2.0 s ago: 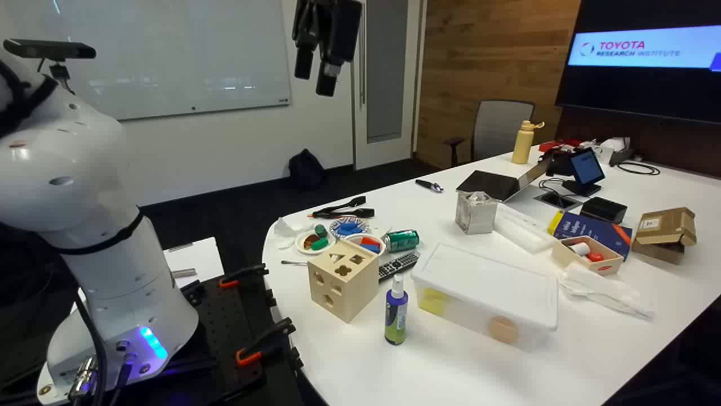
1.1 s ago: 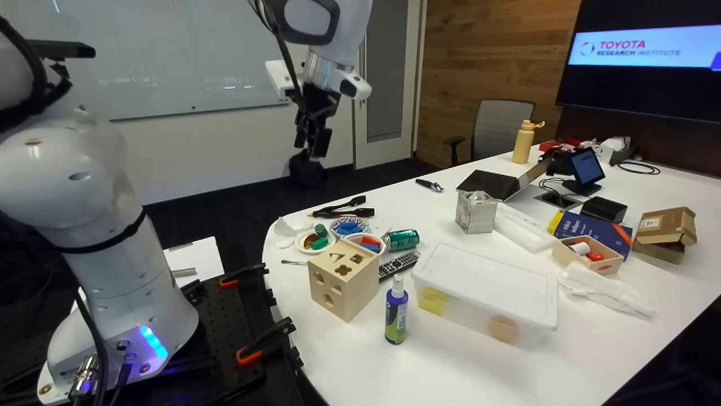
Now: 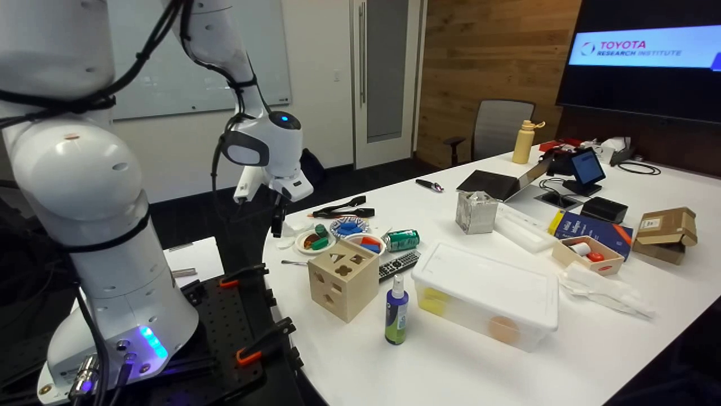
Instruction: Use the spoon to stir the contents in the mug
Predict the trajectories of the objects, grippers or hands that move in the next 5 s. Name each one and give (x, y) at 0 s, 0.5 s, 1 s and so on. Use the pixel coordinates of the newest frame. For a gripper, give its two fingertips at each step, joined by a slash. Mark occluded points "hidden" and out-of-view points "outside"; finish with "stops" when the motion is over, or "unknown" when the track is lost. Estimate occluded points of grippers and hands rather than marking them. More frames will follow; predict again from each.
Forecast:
gripper: (278, 237)/(282, 216) (292, 250)/(292, 229) (303, 270)/(301, 248) (304, 276)/(301, 253) (302, 270)/(301, 259) (300, 263)/(300, 262) (299, 261)/(298, 260) (294, 265)/(294, 258) (293, 269)/(291, 253) (290, 273)/(287, 255) (289, 268)/(288, 263)

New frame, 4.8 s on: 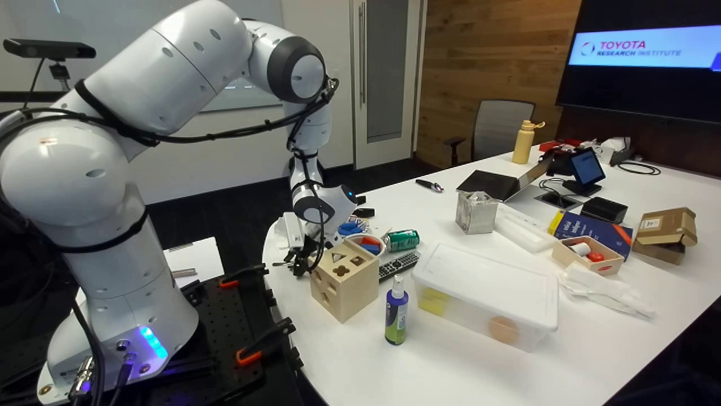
gripper: (289, 272)/(287, 262) (288, 263)/(288, 262) (288, 264)/(288, 263) (289, 269)/(288, 256) (290, 261)/(287, 241) (290, 253)/(286, 234) (294, 268)/(290, 251) (293, 272)/(289, 256) (290, 275)/(288, 266) stops

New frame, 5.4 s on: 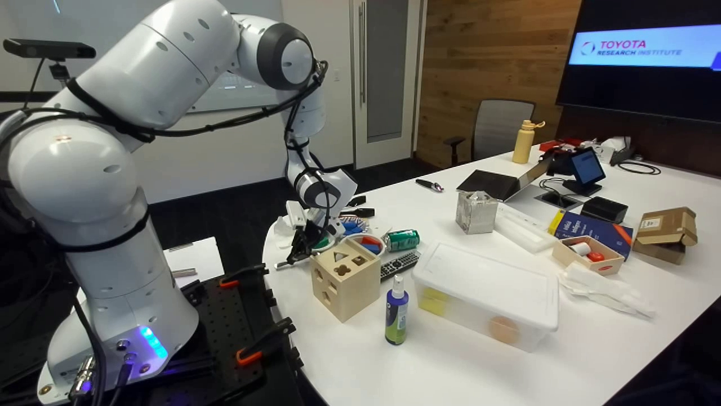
metal spoon: (299, 259) (303, 237) (312, 230) (318, 240) (328, 240) (336, 242) (345, 242) (341, 240) (338, 239) (338, 241) (345, 239)
gripper: (291, 264)/(290, 262) (298, 241)/(297, 239) (309, 234)/(308, 232) (314, 246)/(313, 243) (323, 246)/(322, 243) (330, 247)/(329, 245) (338, 249)/(336, 247) (336, 246)/(335, 245) (321, 243)/(320, 242) (325, 245)/(324, 244) (337, 242)/(335, 241)

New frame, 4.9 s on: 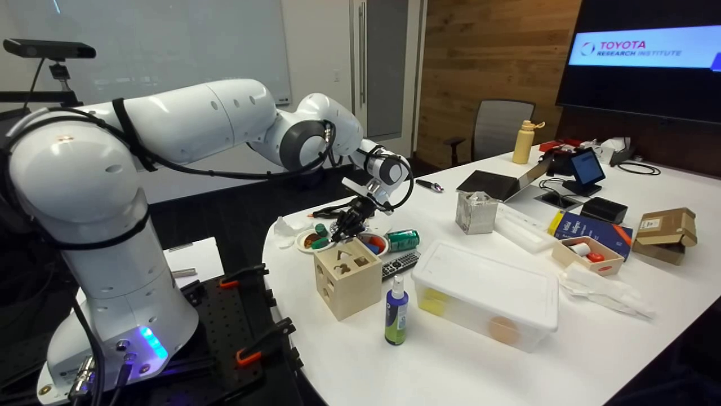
metal spoon: (345, 239) (345, 239) (345, 240) (346, 241) (348, 242) (345, 240) (341, 235) (337, 231) (326, 247) (312, 263) (305, 271)
gripper: (335, 242)/(334, 240) (339, 245)/(338, 243) (330, 246)/(329, 245) (328, 250)/(326, 248) (333, 250)/(331, 249) (344, 244)/(342, 244) (337, 234)/(336, 233) (324, 233)/(323, 232) (316, 252)/(315, 251) (303, 271)/(303, 269) (298, 273)/(297, 270)

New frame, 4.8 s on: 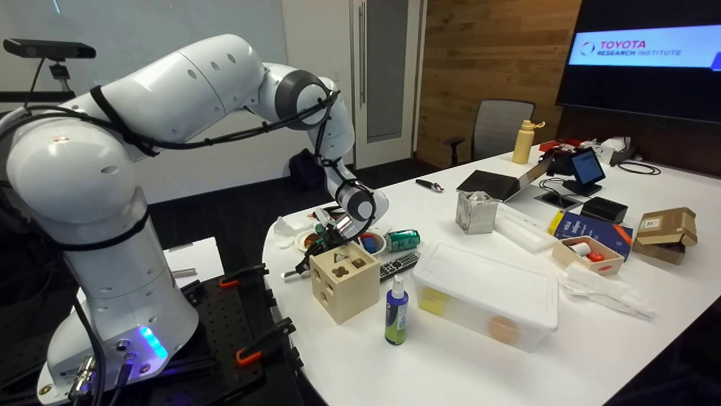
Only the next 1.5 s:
gripper: (299, 273)/(298, 271) (300, 274)/(298, 267) (311, 254)/(306, 241) (323, 217)/(312, 208)

